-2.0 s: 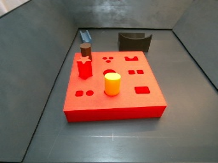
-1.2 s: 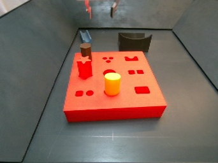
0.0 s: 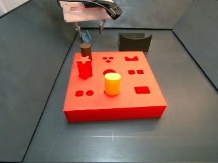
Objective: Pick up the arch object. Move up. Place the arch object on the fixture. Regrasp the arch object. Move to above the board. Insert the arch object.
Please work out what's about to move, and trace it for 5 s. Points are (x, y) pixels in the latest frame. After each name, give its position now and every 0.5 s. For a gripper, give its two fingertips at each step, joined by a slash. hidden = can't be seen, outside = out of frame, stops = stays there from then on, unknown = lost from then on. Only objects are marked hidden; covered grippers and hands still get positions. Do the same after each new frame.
blue arch block: (86, 37) (86, 37) (86, 37) (88, 36) (94, 35) (99, 34) (100, 34) (100, 33) (99, 29) (100, 21) (100, 12)
gripper: (100, 34)/(83, 36) (97, 35)/(80, 38) (97, 36)/(79, 38) (101, 35)/(84, 37) (109, 38)/(92, 41) (106, 38)/(96, 40) (105, 38)/(98, 40) (104, 38)/(97, 40) (105, 33)/(97, 35) (105, 26)/(97, 27) (105, 17)/(97, 19)

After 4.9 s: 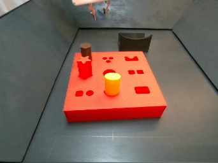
blue arch block: (100, 14) (100, 6) (103, 3) (109, 3) (115, 3) (123, 3) (131, 1) (134, 5) (135, 12) (135, 20) (135, 33)
gripper: (105, 19)/(97, 21) (105, 11)/(97, 12) outside/(96, 1) (109, 4)/(99, 4) (119, 8)/(109, 8) (127, 10)/(117, 9) (137, 5)/(127, 6) (144, 4)/(133, 5) (145, 4)/(134, 5) (142, 20)/(132, 21) (141, 35)/(132, 35)

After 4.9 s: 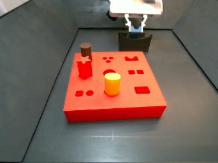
blue arch block: (135, 33) (135, 35) (135, 36) (135, 37) stops
gripper: (141, 34)/(132, 34) (142, 35)/(132, 35) (149, 28)/(128, 28) (153, 11)/(130, 10) (157, 1)/outside (157, 2)/outside (155, 2)/outside outside outside outside (149, 6)/(126, 4)

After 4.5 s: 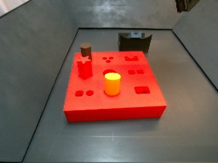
blue arch block: (135, 37) (135, 37) (135, 37) (135, 37) (135, 37) (136, 35) (140, 17) (144, 3) hidden hidden hidden
gripper: outside (149, 6)/(126, 4) (145, 23)/(124, 23) (143, 35)/(124, 35) (144, 36)/(124, 37) (140, 33)/(131, 33) (145, 16)/(136, 16) outside outside outside outside

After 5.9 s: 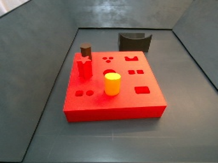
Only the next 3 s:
blue arch block: hidden (108, 5) (119, 14) (131, 21) (132, 32) (134, 42) (134, 43)
gripper: outside outside (128, 6)/(114, 6) (141, 19)/(128, 19) (146, 36)/(133, 36) (141, 38)/(129, 38) (141, 44)/(129, 44)

